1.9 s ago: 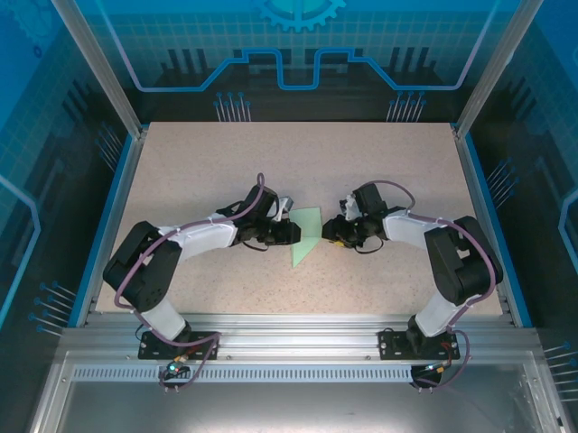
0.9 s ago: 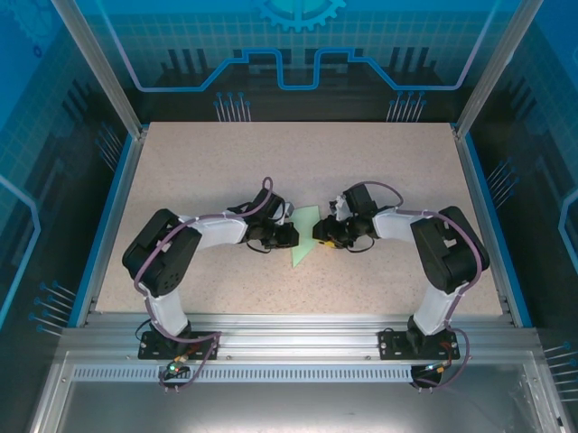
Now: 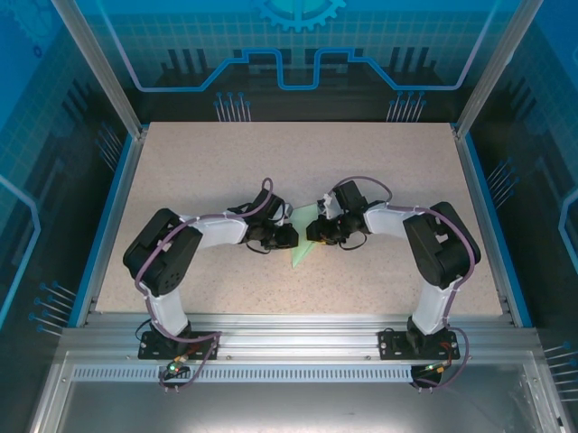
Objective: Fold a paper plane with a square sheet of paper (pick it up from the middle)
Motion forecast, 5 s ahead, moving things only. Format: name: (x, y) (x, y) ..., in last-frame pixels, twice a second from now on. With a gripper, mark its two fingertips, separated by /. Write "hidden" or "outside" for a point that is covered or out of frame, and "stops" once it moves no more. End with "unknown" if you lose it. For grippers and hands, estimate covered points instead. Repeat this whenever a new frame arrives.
robot's left gripper: (293, 244)/(296, 244) (287, 247)/(293, 247) (277, 251)/(286, 251) (278, 246)/(288, 245) (276, 251)/(286, 251) (274, 251)/(284, 251) (278, 255)/(284, 255) (288, 261)/(295, 262) (286, 264)/(300, 267) (288, 260)/(301, 265) (290, 258)/(297, 261)
robot's right gripper: (306, 239)/(310, 240) (306, 243)/(307, 243) (310, 252)/(312, 253) (314, 248)/(316, 248) (307, 247)/(309, 247) (296, 246)/(298, 246) (296, 247)/(300, 248) (301, 248)/(307, 249) stops

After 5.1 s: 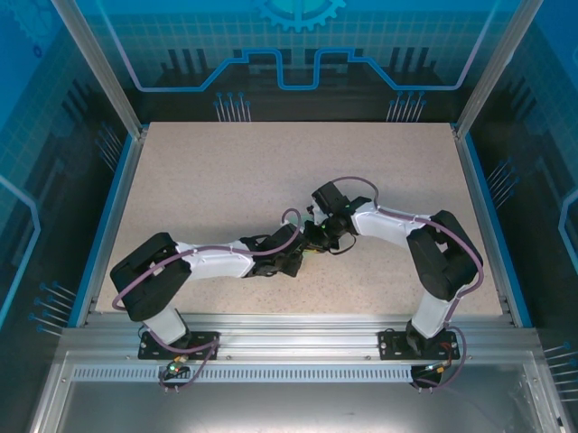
robot's left gripper: (290, 258)/(296, 260) (292, 258)/(295, 259) (286, 261)/(292, 263) (285, 259)/(294, 263) (286, 258)/(294, 261) (288, 262)/(290, 264) (294, 265)/(294, 265) (296, 266)/(297, 266) stops
robot's right gripper: (301, 249)/(304, 249) (301, 245)/(304, 246) (301, 244)/(303, 244) (301, 245)/(303, 245) (301, 245)/(303, 246) (301, 245)/(303, 246) (310, 234)/(319, 237) (304, 242)/(306, 242) (295, 242)/(297, 242) stops

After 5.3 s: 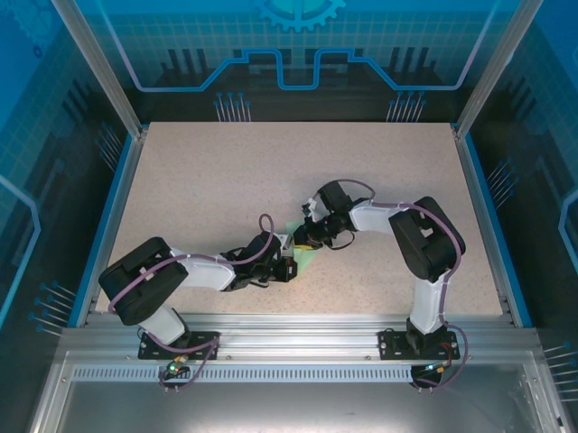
robot's left gripper: (296, 270)/(296, 270) (289, 273)/(297, 273) (283, 264)/(292, 264) (273, 260)/(283, 257) (291, 264)/(300, 263) (296, 266)/(296, 266) (289, 274)/(289, 274) (288, 275)/(292, 275) (291, 269)/(298, 269) (289, 269)/(290, 269) (288, 265)/(289, 265)
robot's right gripper: (293, 246)/(295, 246) (293, 248)/(294, 249) (293, 248)/(294, 249) (292, 248)/(294, 249) (292, 248)/(294, 249) (292, 246)/(295, 247) (300, 235)/(303, 237) (297, 251)/(300, 252) (297, 252)/(300, 253) (297, 251)/(300, 252) (290, 253)/(293, 253)

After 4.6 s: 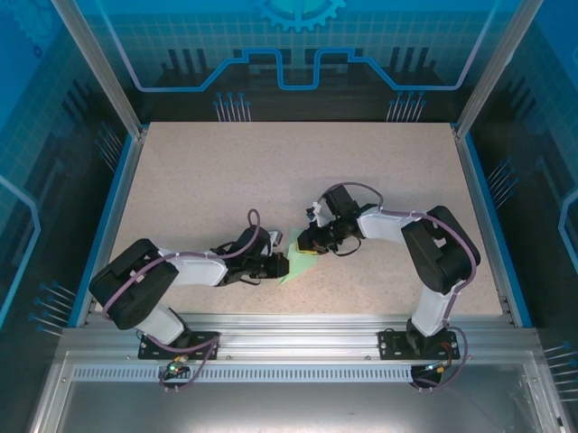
robot's left gripper: (287, 268)/(288, 268) (287, 265)/(290, 265) (284, 267)/(290, 266) (282, 270)/(288, 269) (285, 270)/(286, 270) (283, 272)/(283, 272) (282, 271)/(285, 271) (286, 263)/(291, 263) (284, 262)/(284, 262) (282, 260)/(285, 259) (276, 261)/(284, 260)
robot's right gripper: (297, 250)/(300, 251) (290, 254)/(293, 255) (290, 253)/(292, 254) (290, 254)/(292, 255) (289, 250)/(292, 252) (296, 241)/(300, 242) (289, 250)/(292, 251) (289, 250)/(292, 251) (291, 246)/(294, 248) (287, 247)/(291, 248) (286, 246)/(289, 247)

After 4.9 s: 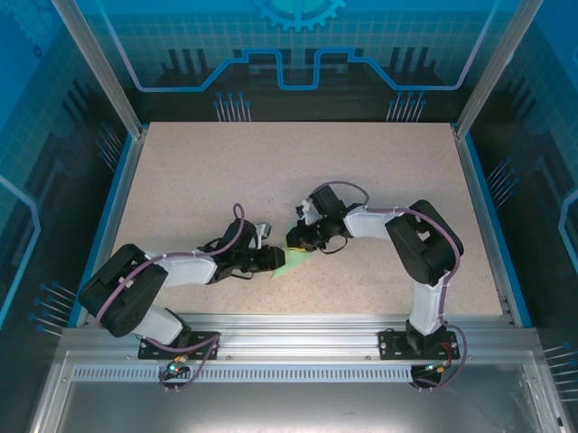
robot's left gripper: (277, 261)/(285, 259) (278, 263)/(280, 263) (276, 264)/(276, 264) (276, 263)/(277, 263) (275, 263)/(279, 262) (273, 267)/(273, 267) (266, 265)/(272, 263) (281, 258)/(285, 257) (277, 266)/(280, 265) (267, 268)/(272, 267) (274, 269)/(279, 268)

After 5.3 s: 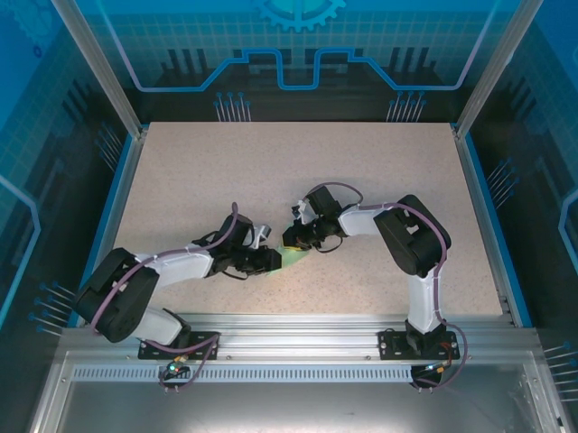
robot's left gripper: (277, 267)/(283, 265) (275, 271)/(281, 270) (266, 273)/(271, 273) (267, 262)/(272, 261) (266, 271)/(275, 271) (269, 272)/(270, 272) (266, 274)/(268, 274) (279, 259)/(282, 258) (278, 266)/(281, 265) stops

